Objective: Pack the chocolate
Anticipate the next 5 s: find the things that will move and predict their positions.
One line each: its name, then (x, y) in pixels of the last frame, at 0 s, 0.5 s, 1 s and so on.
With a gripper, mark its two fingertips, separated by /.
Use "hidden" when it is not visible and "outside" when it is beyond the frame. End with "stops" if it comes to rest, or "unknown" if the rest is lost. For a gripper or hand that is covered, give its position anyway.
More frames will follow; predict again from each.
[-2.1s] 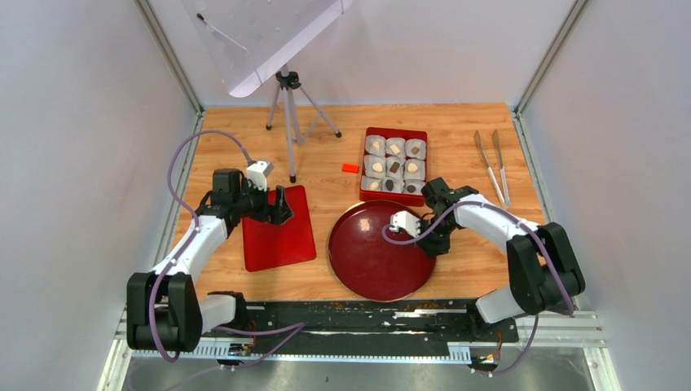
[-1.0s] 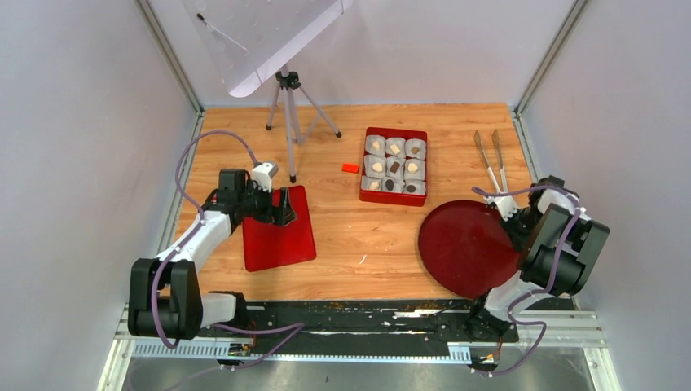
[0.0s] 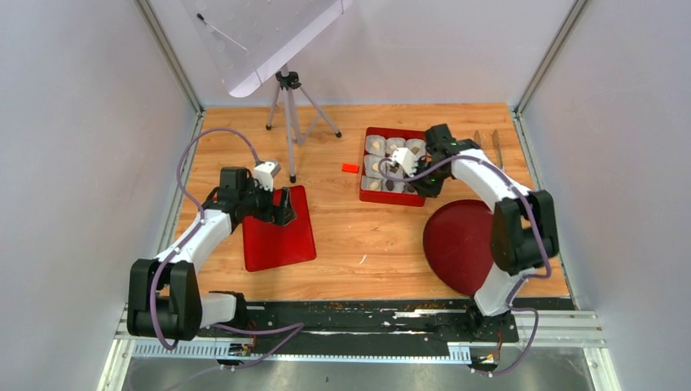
red box of chocolates: (394, 166) (394, 163) (394, 162) (390, 188) (387, 206) (387, 214) (382, 224) stops
red square lid: (278, 228) (278, 228) (278, 228) (278, 228) (278, 228) (278, 228) (278, 228) (275, 241) (283, 230) (290, 217) (298, 204)
robot's left gripper: (273, 208)/(295, 215) (272, 204)/(294, 213) (271, 204)/(294, 213) (252, 199)/(278, 207) (228, 208)/(254, 217) (231, 224)/(247, 230) (239, 231)/(245, 233) (245, 229)/(245, 229) (251, 201)/(251, 201) (264, 191)/(264, 191) (271, 179)/(271, 179)
robot's right gripper: (422, 197)/(423, 196) (398, 190)/(398, 189) (394, 186)/(394, 186) (377, 217)/(377, 216) (370, 235)/(370, 235) (361, 247)/(361, 246) (355, 258)/(355, 257) (384, 217)/(384, 216) (394, 200)/(395, 199) (373, 186)/(378, 169) (338, 184)/(339, 168)

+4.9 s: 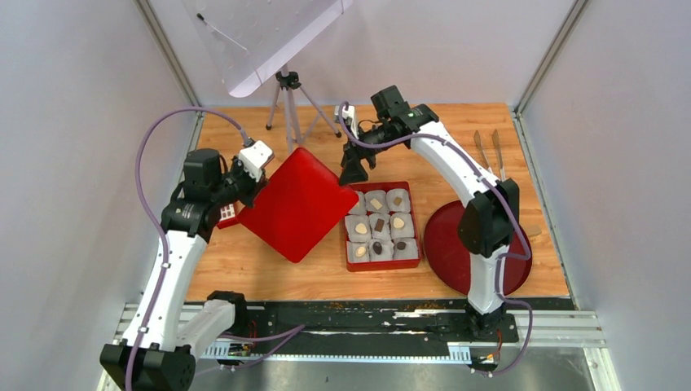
red square lid: (297, 205) (308, 193) (320, 182) (332, 168) (349, 154) (376, 181) (385, 197) (387, 209) (385, 219) stops
robot's left gripper: (269, 181)/(269, 181) (282, 173)/(282, 173) (292, 166)/(292, 166) (278, 164)/(289, 174) (266, 179)/(284, 192) (282, 200)/(299, 205) (295, 196)/(313, 196) (315, 201)/(328, 192) (330, 208)/(343, 200) (325, 199)/(340, 196) (323, 203)/(336, 205)
robot's right gripper: (340, 183)/(341, 166) (338, 189)/(339, 181) (351, 172)/(352, 169) (361, 162)/(362, 158) (384, 158)/(385, 153) (398, 193)/(398, 189) (404, 204)/(404, 200) (404, 230)/(404, 216) (404, 268)/(401, 248) (396, 237)/(401, 215) (408, 219)/(424, 212)

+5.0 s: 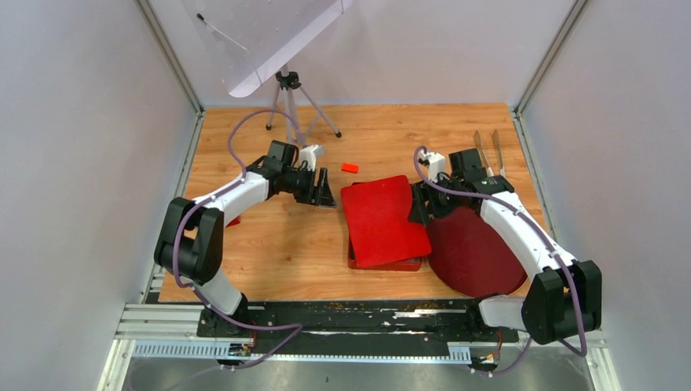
robot's left gripper: (324, 203)/(337, 205) (339, 198)/(349, 200) (347, 187)/(358, 190) (354, 187)/(365, 190) (359, 177)/(370, 181) (352, 161)/(365, 169) (341, 202)/(350, 214) (359, 187)/(368, 195) (361, 181)/(370, 189) (361, 175)/(370, 183) (365, 175)/(374, 181)
robot's right gripper: (408, 219)/(424, 212) (415, 225)/(426, 221) (413, 231)/(420, 229) (413, 234)/(420, 233) (418, 227)/(425, 226) (421, 219)/(434, 219) (414, 196)/(426, 194) (407, 185)/(415, 185) (405, 182)/(413, 182) (417, 173)/(425, 170) (413, 196)/(418, 196)

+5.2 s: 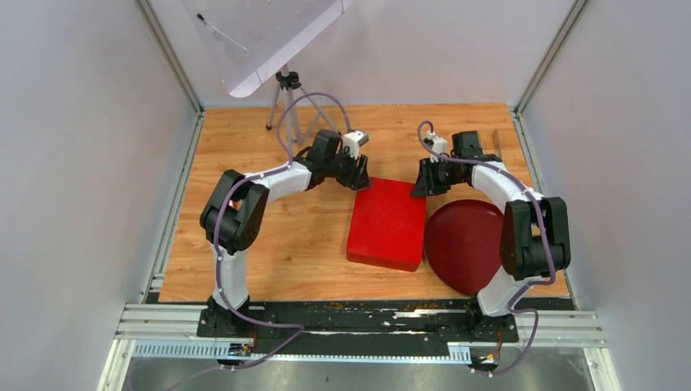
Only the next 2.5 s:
robot's left gripper: (362, 179)/(372, 185) (350, 192)/(354, 201) (341, 234)/(343, 242) (356, 219)/(356, 225) (352, 228)/(353, 237) (304, 173)/(325, 197)
robot's right gripper: (412, 194)/(417, 193) (414, 192)/(420, 190) (416, 195)/(422, 194) (417, 196)/(423, 195) (417, 193)/(424, 191) (424, 152)/(452, 139)

